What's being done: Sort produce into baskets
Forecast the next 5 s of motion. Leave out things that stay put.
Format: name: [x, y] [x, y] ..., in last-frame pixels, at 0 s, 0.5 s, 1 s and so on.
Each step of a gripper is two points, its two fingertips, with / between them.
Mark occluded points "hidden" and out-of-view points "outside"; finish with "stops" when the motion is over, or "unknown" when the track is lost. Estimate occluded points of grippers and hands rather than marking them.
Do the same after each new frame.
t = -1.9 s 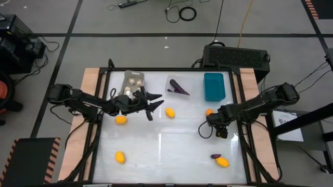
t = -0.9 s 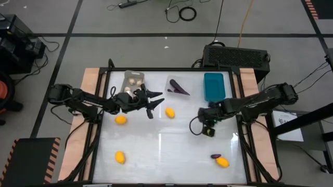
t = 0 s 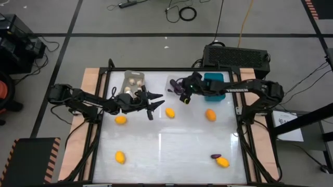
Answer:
robot's left gripper: [163, 96]/[164, 101] [163, 96]/[164, 101] [163, 98]/[165, 103] [164, 99]/[165, 104] [164, 100]/[165, 106] [164, 101]/[165, 107] stops
robot's right gripper: [182, 87]/[183, 86] [181, 88]/[183, 84] [188, 99]/[190, 94] [203, 139]/[204, 134] [210, 152]/[212, 145] [213, 160]/[216, 150] [212, 161]/[213, 151] [208, 153]/[209, 149] [207, 151]/[207, 150] [214, 156]/[217, 147] [214, 158]/[217, 149]

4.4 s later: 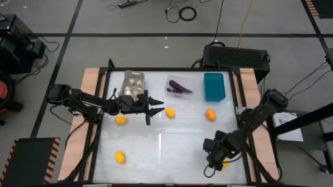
short purple eggplant: hidden hidden hidden hidden hidden hidden hidden [182, 85] [186, 89] [188, 91] [188, 91]
robot's right gripper: [212, 157]/[214, 149] [214, 158]/[217, 149] [213, 156]/[216, 148] [213, 153]/[214, 150] [204, 147]/[205, 146] [196, 136]/[196, 135] [184, 117]/[184, 115] [178, 86]/[179, 84] [181, 86]/[184, 82] [200, 106]/[204, 102] [209, 112]/[216, 107]

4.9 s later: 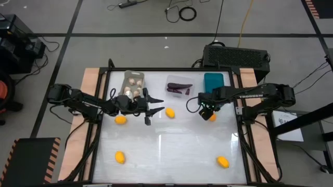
orange fruit: [210, 115] [210, 115] [210, 115] [209, 114] hidden [216, 85] [212, 84] stops
robot's left gripper: [164, 102]/[164, 108] [164, 102]/[164, 108] [164, 102]/[164, 108] [164, 102]/[164, 108] [164, 102]/[164, 108] [164, 102]/[165, 109] [163, 105]/[164, 111] [150, 100]/[152, 104] stops
robot's right gripper: [208, 112]/[214, 108] [207, 115]/[216, 109] [207, 117]/[214, 111] [206, 116]/[210, 112] [205, 91]/[210, 87] [213, 85]/[219, 81] [208, 92]/[215, 87] [197, 112]/[202, 106] [209, 143]/[215, 136] [217, 156]/[225, 149] [219, 165]/[226, 157]

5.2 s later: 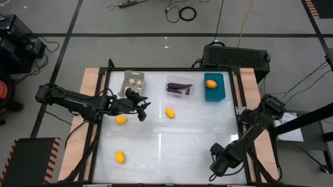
yellow lemon: hidden hidden [214, 143] hidden hidden [214, 89] [213, 94] hidden [213, 94] stops
robot's left gripper: [148, 98]/[151, 103] [148, 98]/[151, 103] [148, 98]/[151, 102] [150, 99]/[153, 104] [150, 98]/[152, 103] [133, 93]/[138, 96] [137, 97]/[141, 101] [140, 98]/[144, 102] stops
robot's right gripper: [221, 166]/[228, 158] [218, 166]/[224, 160] [210, 154]/[213, 150] [204, 111]/[206, 107] [211, 90]/[214, 87] [213, 85]/[219, 81] [204, 89]/[211, 84] [173, 104]/[179, 96] [170, 112]/[175, 105] [168, 113]/[173, 106] [166, 109]/[173, 103]

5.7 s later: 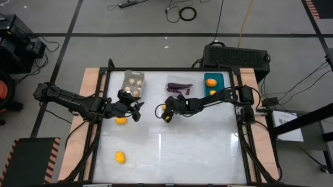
yellow lemon: [166, 107] [180, 94] hidden hidden [215, 88] stops
robot's left gripper: [141, 98]/[144, 102] [141, 98]/[144, 102] [142, 98]/[145, 102] [142, 98]/[145, 102] [142, 99]/[145, 103] [137, 118]/[138, 123] [116, 114]/[119, 118] [117, 115]/[119, 119] [115, 121]/[117, 126] [117, 145]/[115, 150] [114, 153]/[112, 158]
robot's right gripper: [165, 110]/[169, 106] [176, 98]/[180, 94] [211, 80]/[217, 77] [214, 88]/[220, 84] [210, 86]/[217, 82] [176, 97]/[181, 91] [139, 141]/[141, 132] [122, 152]/[127, 144] [125, 164]/[128, 154] [127, 164]/[130, 154] [128, 163]/[130, 153]

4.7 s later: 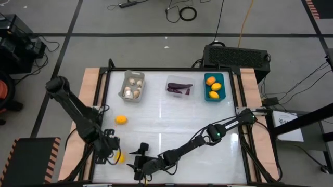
yellow lemon: [120, 157] [120, 158] [123, 160] [126, 161] [128, 156] [132, 149] [134, 145] [135, 144] [137, 142] stops
robot's left gripper: [113, 149]/[111, 155] [116, 155]/[114, 161] [119, 156]/[117, 161] [123, 155]/[121, 160] [124, 153]/[123, 158] [122, 150]/[122, 156] [126, 149]/[124, 155] [132, 147]/[130, 153] [131, 145]/[129, 151] [126, 141]/[125, 147] [127, 141]/[125, 146]
robot's right gripper: [127, 163]/[129, 154] [128, 163]/[130, 153] [127, 165]/[129, 155] [126, 165]/[129, 155] [127, 163]/[130, 153] [135, 153]/[138, 143] [137, 153]/[137, 144] [138, 151]/[137, 142] [136, 148]/[135, 138] [135, 142]/[136, 134] [138, 140]/[139, 134]

